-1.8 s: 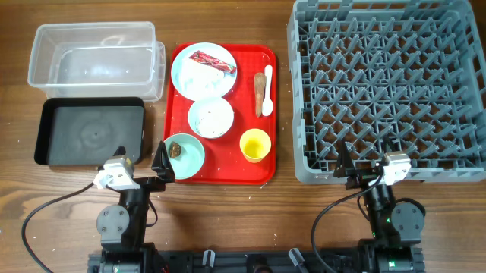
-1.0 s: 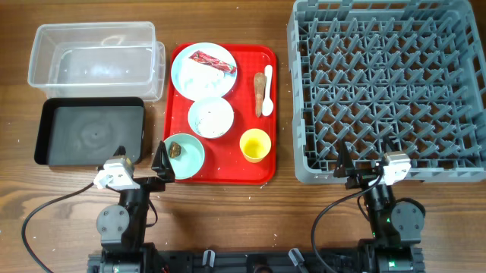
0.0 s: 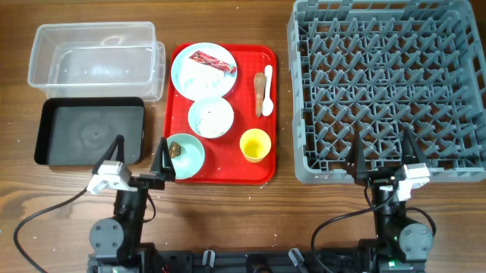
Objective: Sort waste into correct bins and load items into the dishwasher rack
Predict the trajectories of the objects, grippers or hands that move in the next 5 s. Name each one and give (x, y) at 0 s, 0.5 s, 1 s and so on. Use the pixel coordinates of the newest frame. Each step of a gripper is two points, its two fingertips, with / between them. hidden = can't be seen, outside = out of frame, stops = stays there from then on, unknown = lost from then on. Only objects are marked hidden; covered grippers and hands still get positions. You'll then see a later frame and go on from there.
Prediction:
red candy wrapper: (213, 62) (213, 62) (213, 62) (212, 61) (211, 59) (162, 54) hidden (141, 61) stops
crumpled white napkin: (200, 77) (200, 77) (200, 77) (200, 77) (200, 77) (150, 73) (118, 74) stops
green bowl: (181, 156) (181, 156) (181, 156) (181, 156) (181, 156) (181, 156) (181, 156) (181, 156) (180, 157) (129, 123) (102, 106)
brown food scrap: (175, 149) (175, 149) (175, 149) (175, 149) (175, 149) (175, 149) (175, 149) (175, 149) (175, 152) (126, 125) (108, 132)
robot's left gripper: (122, 135)/(162, 138) (110, 88)/(153, 83) (144, 31)/(180, 24) (187, 68)/(218, 55) (201, 70)/(202, 70) (102, 25)/(103, 24) (98, 54)/(126, 28) (196, 135)/(221, 133) (202, 162)/(202, 162) (159, 111)/(160, 111) (88, 105)/(88, 105)
robot's right gripper: (357, 132)/(404, 128) (345, 100)/(391, 89) (335, 67)/(374, 66) (335, 68)/(373, 70) (334, 70)/(372, 72) (334, 74)/(371, 76) (334, 71)/(372, 73) (331, 67)/(367, 69) (330, 73)/(367, 76) stops

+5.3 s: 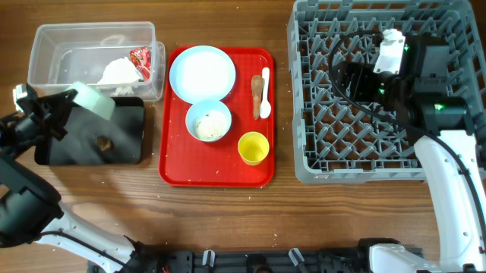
green bowl: (92, 100) (134, 117) (188, 160) stops
light blue bowl: (209, 121) (209, 121) (209, 121) (209, 120) (209, 120) (191, 119) (152, 118) (117, 116) (101, 110) (94, 116) (161, 109)
white rice: (210, 125) (210, 125) hidden (211, 125) (211, 125) (192, 127) (149, 133) (115, 138) stops
robot's left gripper: (76, 92)/(76, 92) (153, 110)/(153, 110) (209, 162)/(210, 162) (225, 104)/(245, 107) (233, 117)/(238, 118) (233, 117)/(233, 117) (138, 99)/(139, 99) (117, 107)/(117, 106) (84, 102)/(84, 102) (73, 111)/(73, 111) (204, 100)/(204, 100)

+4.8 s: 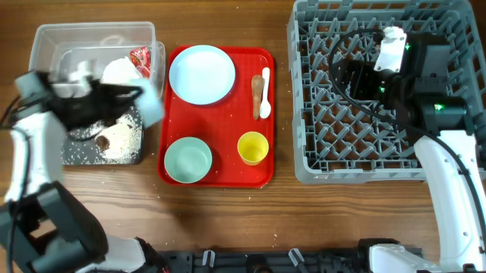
light blue bowl: (146, 102) (184, 118) stops
yellow cup: (253, 148) (253, 148) (253, 148) (253, 148) (252, 140) (249, 120) (245, 88) (245, 76) (243, 78) (240, 83) (238, 83)
robot's left gripper: (144, 90)/(144, 90) (206, 114)/(206, 114) (208, 111)/(226, 109) (235, 133)/(255, 138) (241, 143)/(241, 143) (240, 120)/(240, 120) (237, 92)/(237, 92) (229, 79)/(229, 79) (229, 83)/(229, 83) (237, 87)/(237, 87) (236, 86)/(236, 86)
robot's right gripper: (331, 68)/(367, 70) (331, 68)/(367, 71) (331, 68)/(367, 71) (331, 68)/(367, 71) (331, 68)/(367, 71) (322, 67)/(355, 70) (304, 73)/(327, 67) (276, 78)/(291, 64) (254, 88)/(257, 66) (246, 89)/(249, 72) (247, 81)/(249, 73)

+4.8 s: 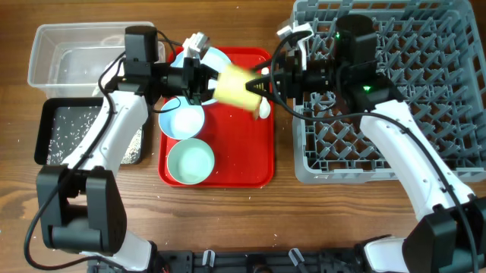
yellow cup: (238, 87) (239, 77) (240, 68) (251, 61) (289, 61) (331, 103) (354, 145) (349, 148) (344, 151) stops
robot's left gripper: (236, 86)/(236, 86) (236, 85)/(236, 85) (236, 77)/(236, 77) (236, 79)/(236, 77) (236, 78)/(236, 76) (211, 90)/(215, 87) (190, 97)/(196, 94) (187, 100)/(198, 94) (189, 96)/(199, 92) (227, 66)/(242, 66) (253, 85)/(267, 87)
robot's right gripper: (247, 86)/(249, 74) (250, 83)/(255, 64) (249, 79)/(251, 63) (252, 79)/(252, 65) (302, 56)/(307, 53) (343, 113)/(365, 117) (350, 139)/(374, 146) (340, 109)/(375, 118) (287, 62)/(319, 62) (333, 63)/(368, 74) (335, 77)/(371, 88)

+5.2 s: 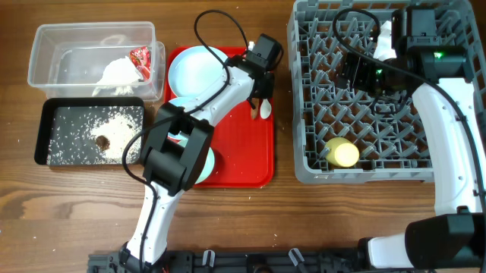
green bowl: (191, 162) (191, 162) (191, 162) (191, 162) (191, 162) (191, 162) (192, 159) (226, 110) (312, 37) (336, 25) (317, 40)
carrot: (255, 96) (248, 102) (143, 119) (107, 126) (113, 126) stops
robot's left gripper: (253, 87)/(262, 88) (249, 93)/(254, 93) (108, 90)/(113, 86) (94, 140)/(98, 131) (79, 123)/(93, 97) (76, 121)/(95, 87) (89, 108)/(114, 82) (77, 99)/(111, 79) stops
robot's right gripper: (334, 77)/(371, 88) (334, 77)/(371, 87) (334, 75)/(372, 85) (335, 74)/(372, 83) (288, 72)/(324, 71) (206, 151)/(225, 144) (210, 153)/(216, 151) (218, 145)/(218, 145) outside (337, 18)/(339, 17) (298, 45)/(330, 30)

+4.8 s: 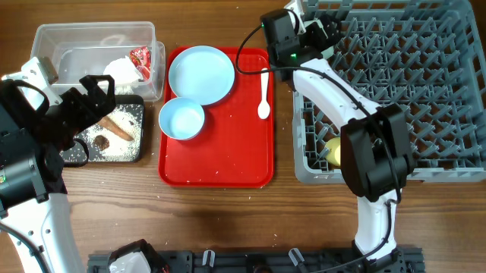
light blue bowl: (181, 118) (181, 118) (188, 120) (199, 121) (263, 71) hidden (352, 68) (342, 77) (325, 91) (318, 98) (318, 99)
robot's right gripper: (310, 39)/(338, 22) (226, 60)/(256, 54) (202, 115)/(214, 115) (218, 120)/(218, 120) (260, 74)/(261, 74) (381, 29)/(381, 30) (362, 56)/(362, 56) (356, 66)/(356, 66) (321, 101)/(337, 80) (218, 71)/(248, 48) (228, 89)/(233, 90)

